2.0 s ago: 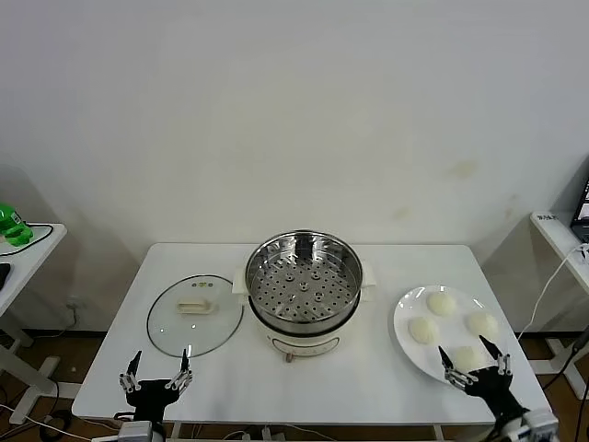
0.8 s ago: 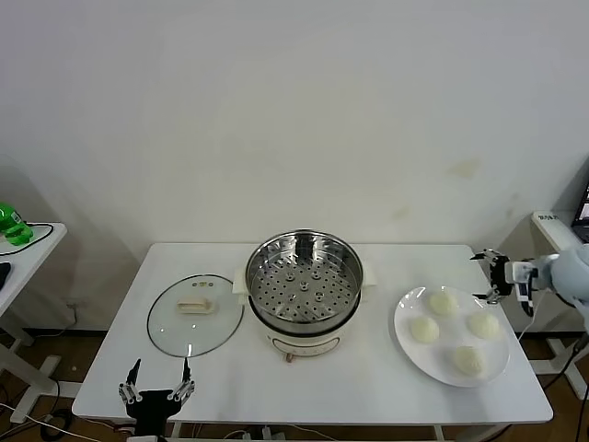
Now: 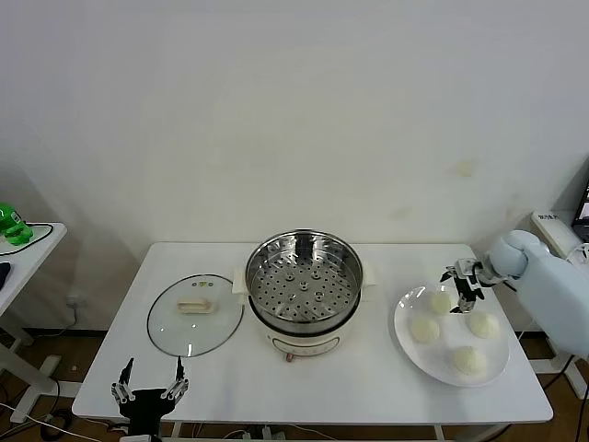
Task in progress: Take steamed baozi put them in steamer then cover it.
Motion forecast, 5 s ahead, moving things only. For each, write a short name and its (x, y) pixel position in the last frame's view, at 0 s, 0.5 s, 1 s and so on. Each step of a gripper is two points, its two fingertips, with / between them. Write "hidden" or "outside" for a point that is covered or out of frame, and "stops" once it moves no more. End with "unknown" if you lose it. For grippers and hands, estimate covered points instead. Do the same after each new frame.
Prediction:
white steamed baozi: (442, 303) (442, 303) (441, 302) (445, 298) (454, 264) (390, 214) (324, 218) (300, 244) (298, 255) stops
robot's left gripper: (131, 359)/(178, 357) (129, 359)/(177, 357) (128, 358)/(176, 355) (130, 356)/(178, 353) (130, 359)/(177, 356) (129, 360)/(177, 357) (126, 362)/(174, 357) stops
robot's right gripper: (441, 288)/(450, 318) (440, 293)/(449, 320) (441, 295)/(449, 318) (451, 289)/(458, 311) (440, 238)/(447, 260) (356, 191)/(368, 213) (300, 222)/(319, 239) (287, 247)/(308, 259) (290, 252)/(311, 261) (289, 256)/(311, 264) (288, 248)/(317, 261)

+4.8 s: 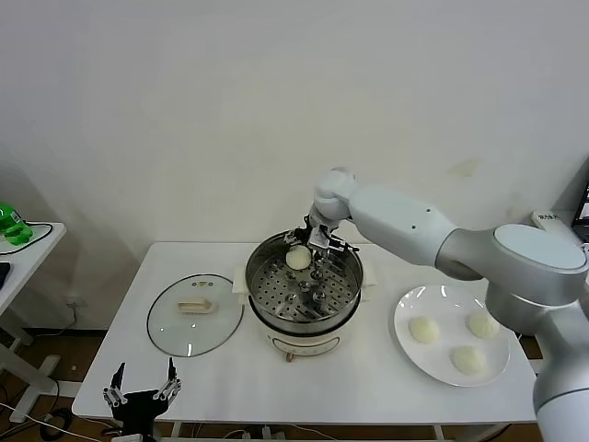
white steamed baozi: (423, 330) (423, 330) (423, 330) (423, 330) (423, 330) (423, 330) (422, 329) (423, 327) (421, 304) (400, 260) (338, 243)
robot's left gripper: (122, 364)/(170, 358) (128, 364)/(176, 360) (133, 353)/(181, 351) (136, 349)/(183, 347) (135, 354)/(182, 352) (135, 354)/(183, 352) (134, 355)/(181, 353) (134, 354)/(181, 352) (135, 354)/(182, 352) (142, 346)/(188, 345) (136, 341)/(182, 338)
robot's right gripper: (287, 252)/(316, 264) (296, 227)/(326, 243) (370, 225)/(397, 249) (416, 275)/(435, 305) (427, 311)/(443, 342) (425, 321)/(438, 353) (419, 323)/(430, 351) (422, 326)/(430, 346) (423, 307)/(430, 326) (392, 244)/(398, 265) (322, 241)/(328, 261)

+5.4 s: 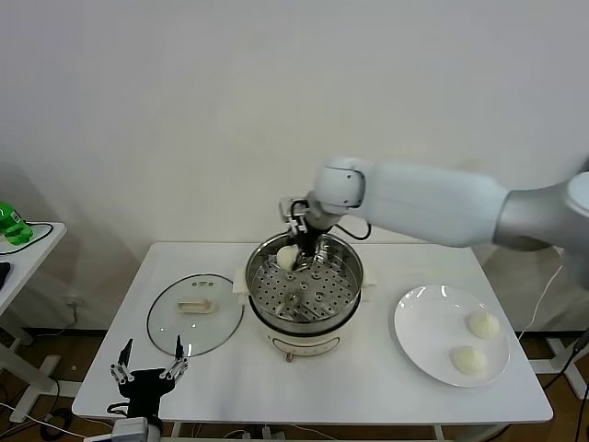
white steamed baozi: (289, 258) (274, 273) (271, 282) stops
robot's left gripper: (129, 340)/(177, 336) (127, 338)/(176, 335) (127, 338)/(175, 334) (128, 339)/(177, 335) (129, 339)/(177, 337) (137, 343)/(185, 343) (141, 353)/(188, 353) stops
robot's right gripper: (285, 257)/(290, 277) (275, 273)/(278, 293) (273, 277)/(275, 299) (281, 257)/(285, 289) (341, 222)/(351, 255) (431, 266)/(444, 301) (482, 325)/(496, 362) (479, 348)/(493, 385) (470, 351)/(483, 387) (468, 355)/(478, 384) (469, 356)/(475, 376)

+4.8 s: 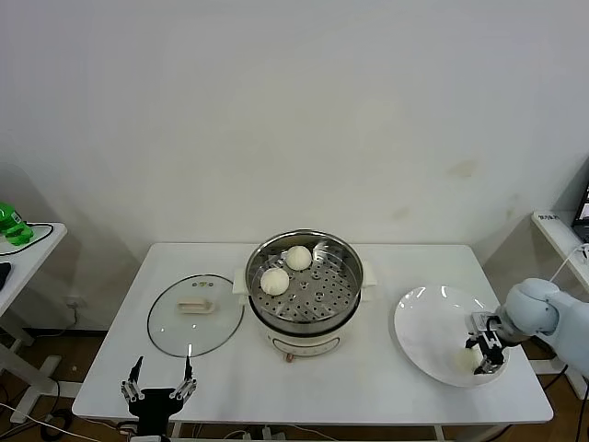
white steamed baozi: (468, 359) (470, 337) (439, 256) (354, 235) (310, 269) (305, 296) (303, 298) stops
robot's left gripper: (140, 357)/(187, 357) (140, 356)/(187, 356) (140, 358)/(186, 357) (138, 362)/(184, 360) (133, 367)/(180, 364) (133, 366)/(179, 363) (133, 365)/(179, 362) (133, 365)/(179, 361) (133, 364)/(180, 361) (132, 357)/(179, 354) (143, 346)/(188, 346)
robot's right gripper: (468, 358)/(476, 381) (468, 330)/(474, 349) (430, 246)/(435, 265) (344, 232)/(356, 251) (303, 269)/(321, 283) (295, 295)/(315, 306) (290, 299)/(312, 308) (293, 302)/(315, 310) (289, 287)/(323, 300) (330, 224)/(358, 247) (437, 235)/(457, 265)

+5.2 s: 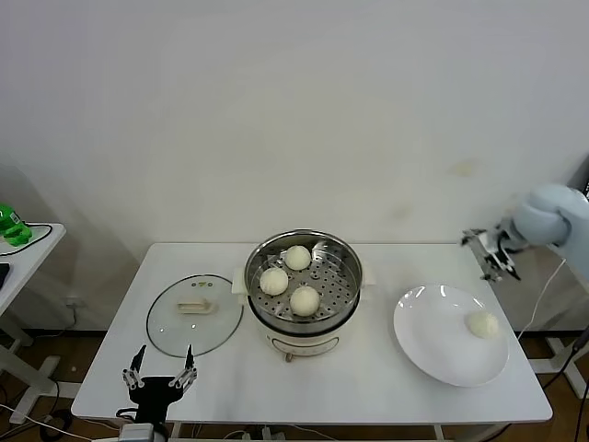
white steamed baozi: (482, 324) (482, 324) (482, 324) (482, 324) (482, 323) (477, 312) (453, 263) (370, 228) (336, 247) (324, 263) (327, 274)
robot's left gripper: (143, 346)/(189, 345) (141, 353)/(187, 352) (138, 356)/(185, 354) (138, 358)/(184, 356) (138, 357)/(184, 355) (138, 355)/(184, 353) (143, 349)/(189, 348) (145, 344)/(190, 344) (134, 338)/(181, 336) stops
robot's right gripper: (467, 256)/(484, 288) (493, 302)/(507, 335) (492, 311)/(504, 344) (485, 312)/(496, 344) (484, 318)/(492, 343) (484, 312)/(491, 334) (450, 258)/(455, 280) (367, 223)/(372, 246) (328, 239)/(331, 262) (330, 260)/(332, 282) (333, 272)/(335, 294)

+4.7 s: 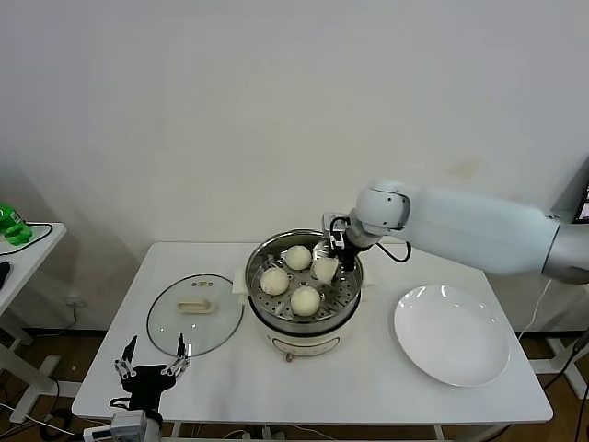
robot's left gripper: (134, 336)/(180, 334) (133, 338)/(179, 335) (133, 338)/(179, 335) (131, 337)/(176, 335) (126, 327)/(170, 330) (138, 310)/(175, 324) (162, 301)/(183, 322) (181, 293)/(192, 316) (183, 282)/(192, 305) (188, 276)/(196, 299) (190, 282)/(194, 293)
robot's right gripper: (332, 265)/(334, 287) (333, 273)/(336, 294) (336, 263)/(340, 295) (332, 234)/(333, 268) (345, 188)/(332, 226) (384, 172)/(351, 203) (512, 270)/(469, 279) (538, 308)/(493, 312) (533, 319)/(488, 322) stops

